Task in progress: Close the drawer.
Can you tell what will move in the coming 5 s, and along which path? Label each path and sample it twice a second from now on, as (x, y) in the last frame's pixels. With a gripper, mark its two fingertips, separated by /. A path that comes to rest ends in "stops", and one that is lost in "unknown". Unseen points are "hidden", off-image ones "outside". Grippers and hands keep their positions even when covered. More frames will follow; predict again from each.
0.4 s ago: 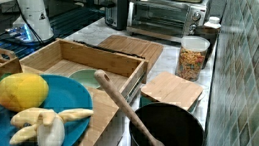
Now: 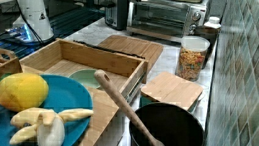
wooden drawer with black handle: (86, 71) (86, 71) (86, 71) (86, 71) (86, 71) (86, 71) (84, 72) (83, 73) (70, 84) (55, 98) (45, 106)
black robot gripper: outside outside outside (127, 35)/(129, 35) (125, 41)/(128, 41) (122, 49)/(125, 49) (116, 52)/(119, 52) (110, 53)/(113, 54) (99, 64)/(102, 65) (87, 76)/(91, 77) (80, 83)/(84, 85)

